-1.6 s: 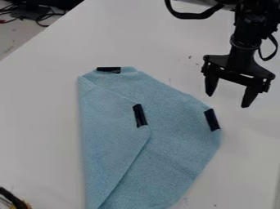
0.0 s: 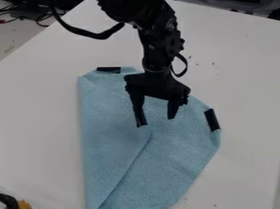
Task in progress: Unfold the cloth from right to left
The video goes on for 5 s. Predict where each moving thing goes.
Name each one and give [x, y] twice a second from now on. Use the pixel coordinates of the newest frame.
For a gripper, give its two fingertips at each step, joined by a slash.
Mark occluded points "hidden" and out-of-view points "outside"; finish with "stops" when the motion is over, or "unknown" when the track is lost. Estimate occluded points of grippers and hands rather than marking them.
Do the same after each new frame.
light blue cloth with black tabs: [142, 140] [144, 139] [146, 138] [148, 138] [146, 138] [144, 138] [137, 137] [131, 136] [125, 137] [114, 137] [105, 137]
black robot gripper: [138, 111]/[170, 119] [140, 114]/[162, 119] [141, 117]/[154, 119] [139, 118]/[145, 117] [123, 110]/[128, 110] [104, 105]/[108, 105] [73, 108]/[77, 108] [55, 111]/[59, 111] [45, 115]/[49, 114] [22, 116]/[35, 114] [1, 114]/[16, 112]

